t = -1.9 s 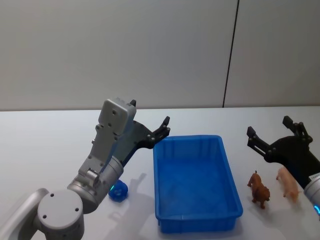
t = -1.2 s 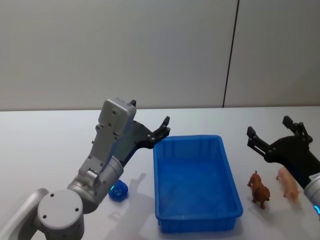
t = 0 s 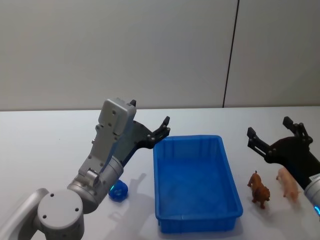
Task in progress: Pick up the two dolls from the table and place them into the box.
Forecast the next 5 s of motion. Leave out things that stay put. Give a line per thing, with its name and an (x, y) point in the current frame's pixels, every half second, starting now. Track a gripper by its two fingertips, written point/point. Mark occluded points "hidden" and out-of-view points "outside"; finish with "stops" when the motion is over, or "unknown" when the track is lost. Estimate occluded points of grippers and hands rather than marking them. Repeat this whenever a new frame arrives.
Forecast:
pink toy pig: (288, 184) (288, 184) (288, 184) (288, 184) (287, 183) (285, 178) (283, 174) (284, 173) (285, 158) (275, 132) (252, 120)
robot's right gripper: (250, 132)/(284, 122) (278, 155)/(314, 146) (307, 180)/outside (300, 181)/outside (281, 182)/(312, 176) (274, 184)/(303, 180) (276, 184)/(293, 181) (279, 184)/(289, 182) (280, 171)/(290, 170) (270, 140)/(281, 138) (246, 127)/(256, 124)

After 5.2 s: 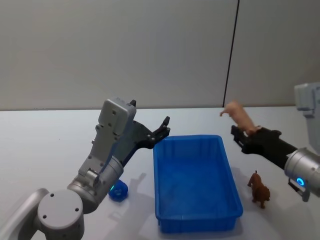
pink toy pig: (241, 119) (218, 136) (213, 166) (208, 190) stops
robot's right gripper: (235, 130)/(244, 127) (214, 149)/(223, 145) (201, 159)/(221, 150) (206, 151)/(232, 141) (238, 145)/(266, 140) (255, 174)/(284, 170) (262, 198)/(292, 194) (258, 200)/(288, 194) (250, 201)/(279, 194) (242, 196)/(270, 187) (241, 191)/(261, 185)

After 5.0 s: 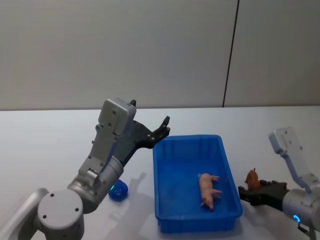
brown toy lion: (255, 186) (253, 182) (261, 158) (248, 139) (220, 159) (189, 189) (177, 202) stops
robot's left gripper: (134, 101)/(166, 117) (134, 101)/(166, 117) (134, 101)/(166, 117) (134, 101)/(166, 117) (134, 101)/(166, 117) (134, 101)/(166, 117) (134, 101)/(166, 117) (134, 101)/(166, 117) (134, 101)/(166, 117) (130, 103)/(162, 118) (116, 122)/(148, 136)
robot's right gripper: (241, 191)/(261, 185) (245, 187)/(257, 183) (253, 165)/(266, 161) (243, 143)/(256, 138) (218, 149)/(230, 144) (194, 165)/(214, 157) (187, 167)/(212, 157) (209, 147)/(234, 139) (243, 134)/(271, 131) (282, 130)/(314, 131) (309, 131)/outside

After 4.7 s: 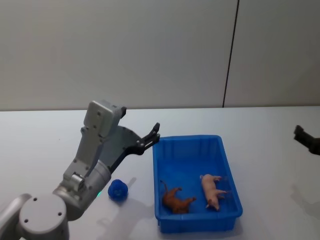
round blue toy: (118, 190) (118, 190) (118, 190) (118, 190) (118, 190) (118, 190) (119, 191) (120, 191) (119, 181) (118, 155) (136, 122)
robot's left gripper: (124, 108)/(156, 124) (111, 133)/(142, 147) (102, 161)/(132, 174) (100, 178)/(129, 190) (106, 176)/(133, 188) (108, 178)/(135, 190) (109, 180)/(133, 190) (115, 183)/(127, 188) (116, 177)/(123, 180) (115, 149)/(121, 151) (132, 117)/(137, 119)
robot's right gripper: (297, 130)/outside (313, 131)/outside (317, 131)/outside stops

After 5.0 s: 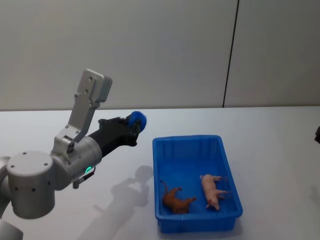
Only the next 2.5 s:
round blue toy: (136, 122) (162, 122) (168, 155) (173, 181) (171, 180) (170, 179)
robot's left gripper: (132, 117)/(137, 119) (157, 117)/(163, 119) (172, 139)/(177, 142) (173, 147)/(186, 155) (158, 134)/(182, 147) (138, 116)/(166, 127)

